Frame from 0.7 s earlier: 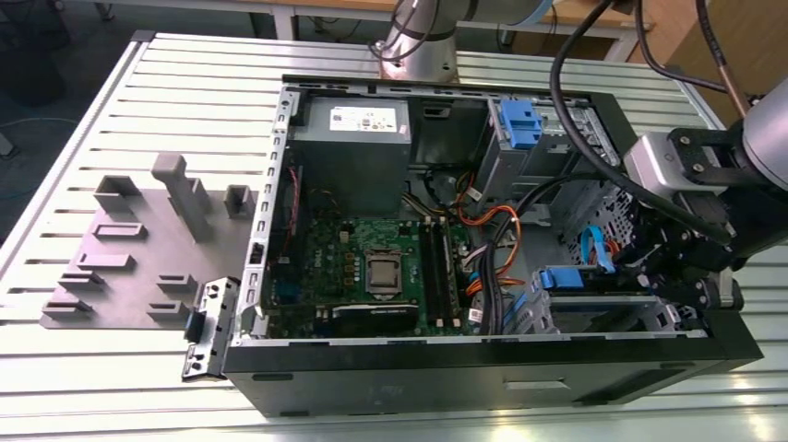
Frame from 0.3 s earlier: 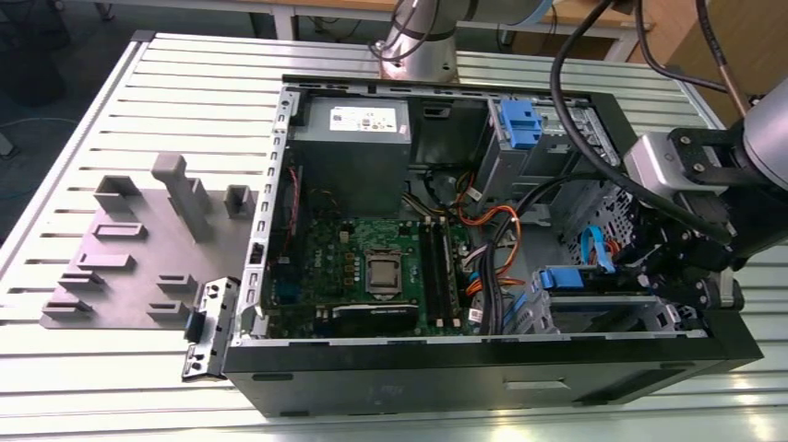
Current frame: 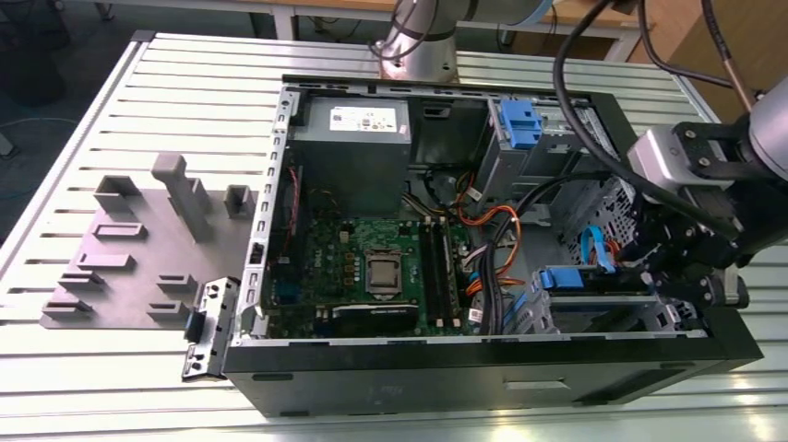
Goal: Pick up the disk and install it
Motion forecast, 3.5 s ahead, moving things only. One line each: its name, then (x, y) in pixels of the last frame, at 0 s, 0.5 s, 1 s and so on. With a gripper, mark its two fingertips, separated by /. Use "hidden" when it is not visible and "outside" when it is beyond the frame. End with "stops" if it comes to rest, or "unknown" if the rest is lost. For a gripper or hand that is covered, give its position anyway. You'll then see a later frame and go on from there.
gripper: (630, 259)/(637, 278) (636, 253)/(643, 272) (642, 247)/(649, 267) (643, 246)/(650, 266) (641, 246)/(648, 266) (632, 247)/(639, 267) (626, 247)/(633, 267) (624, 247)/(631, 267)

